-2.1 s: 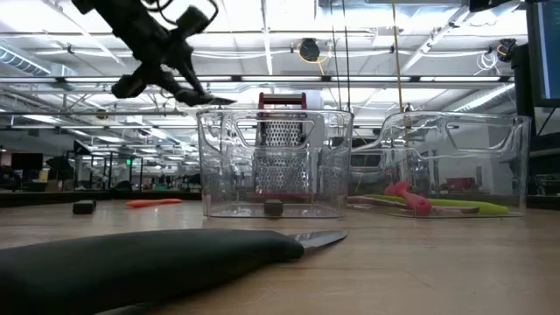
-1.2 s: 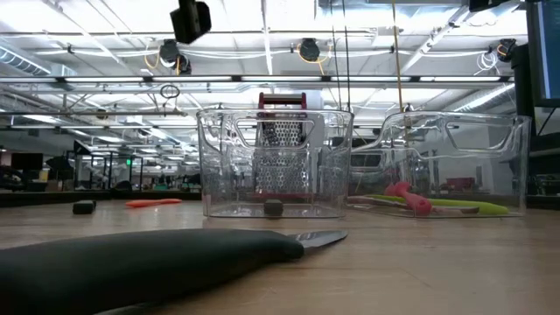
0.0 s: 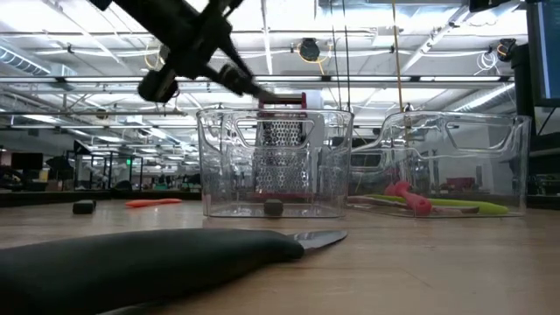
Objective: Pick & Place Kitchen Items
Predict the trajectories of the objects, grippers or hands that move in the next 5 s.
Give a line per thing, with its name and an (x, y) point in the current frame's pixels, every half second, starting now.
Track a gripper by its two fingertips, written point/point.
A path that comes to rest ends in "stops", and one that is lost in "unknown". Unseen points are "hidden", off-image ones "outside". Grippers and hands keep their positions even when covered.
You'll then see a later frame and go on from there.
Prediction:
black-handled knife: (248, 86) (248, 129) (247, 147) (247, 167) (252, 192) (255, 207) stops
black-handled knife: (273, 207) (273, 207) (273, 207) (275, 207) (286, 207) (292, 207) stops
robot's left gripper: (246, 87)/(252, 78) (242, 128)/(251, 122) (242, 158)/(252, 154) (237, 167)/(259, 158) (249, 87)/(272, 62) (118, 92)/(148, 88) (66, 122)/(101, 127) (59, 179)/(96, 181) (54, 213)/(93, 211) (59, 214)/(88, 213) (68, 214)/(77, 214)

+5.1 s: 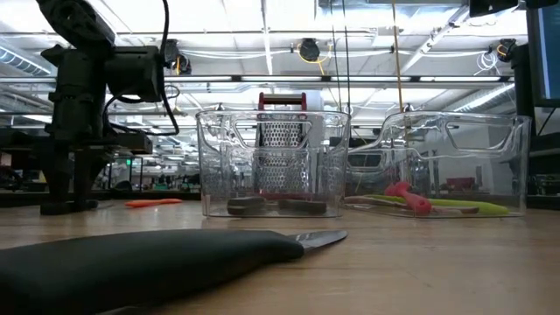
black-handled knife: (74, 207) (139, 134) (203, 62) (238, 40) (253, 54) (267, 67) (271, 97) (268, 138) (265, 172) (263, 202) (263, 208)
robot's left gripper: (67, 214)/(77, 214) (97, 172)/(105, 171) (175, 91)/(181, 88) outside outside (273, 51)/(277, 43) (264, 105)/(270, 100) (259, 151)/(265, 148) (255, 160)/(268, 154) (263, 128)/(277, 118) (239, 5)/outside

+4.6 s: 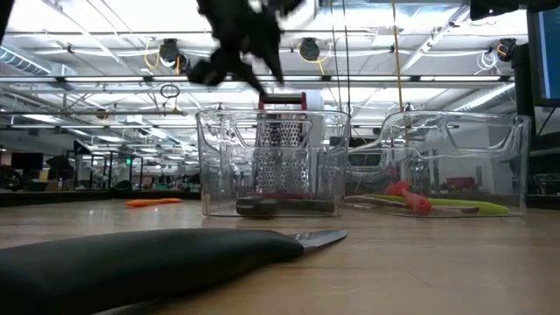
knife with curved black handle: (162, 264) (162, 264) (162, 264) (162, 264) (162, 264) (162, 264) (162, 264) (159, 258) (162, 251) (168, 247) (175, 242)
robot's left gripper: (265, 101)/(279, 90) outside (232, 31)/outside (226, 173)/(257, 142) (215, 199)/(252, 172) (216, 205)/(274, 162) (165, 308)/(208, 312) outside outside outside (157, 309)/outside

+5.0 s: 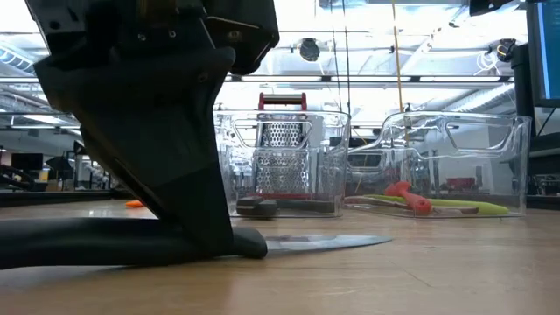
knife with curved black handle: (175, 242) (183, 240) (192, 238) (172, 227) (154, 182) (280, 73) hidden hidden hidden hidden hidden
robot's left gripper: (157, 309)/outside (167, 289)/outside (165, 294)/(162, 304) (166, 258)/(164, 265) (173, 206)/(169, 206) (333, 22)/outside outside (266, 14)/(267, 13) (225, 56)/(226, 56) (194, 48)/(195, 47) (161, 48)/(161, 47)
robot's right gripper: outside outside outside outside outside outside outside outside outside outside/(511, 84) outside

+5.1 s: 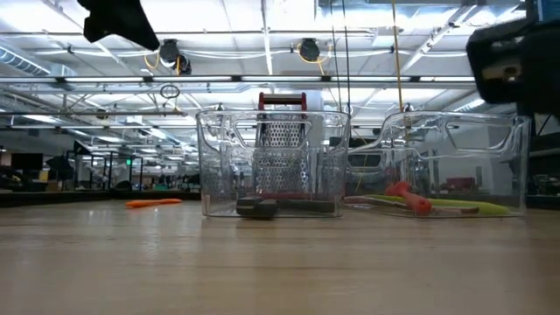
knife with curved black handle: hidden hidden (555, 210) (503, 89) (417, 9) (332, 9) (310, 22) (303, 39) (300, 51) (300, 55) (298, 60)
robot's left gripper: (159, 49)/(160, 47) (152, 61)/(154, 58) (151, 61)/(153, 58) (149, 60)/(150, 56) (168, 35)/(169, 30) outside (249, 24)/(251, 4) (264, 72)/(275, 30) (271, 59)/(280, 13) (280, 79)/(290, 33) (292, 86)/(300, 52)
robot's right gripper: outside outside outside outside outside outside (282, 57)/(276, 42) (284, 58)/(277, 44) (289, 71)/(282, 58) (287, 66)/(280, 53) (291, 72)/(283, 60)

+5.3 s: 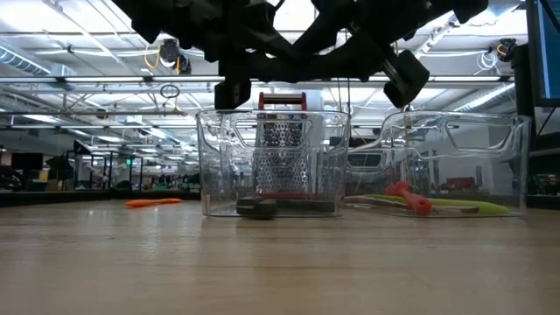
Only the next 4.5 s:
knife with curved black handle: (296, 65) (282, 70) (268, 75) (265, 96) (265, 120) (261, 139) (268, 171) (287, 192) stops
robot's left gripper: (295, 68)/(297, 58) (289, 73)/(290, 63) (256, 98)/(259, 91) (248, 75)/(252, 68) (242, 102)/(248, 96) (251, 136)/(257, 132) (255, 163)/(265, 158) (260, 135)/(280, 116) (174, 84)/(187, 77) (160, 123)/(176, 121)
robot's right gripper: (293, 76)/(285, 63) (293, 75)/(284, 63) (303, 70)/(286, 46) (320, 50)/(310, 24) (372, 4)/outside outside outside outside outside outside

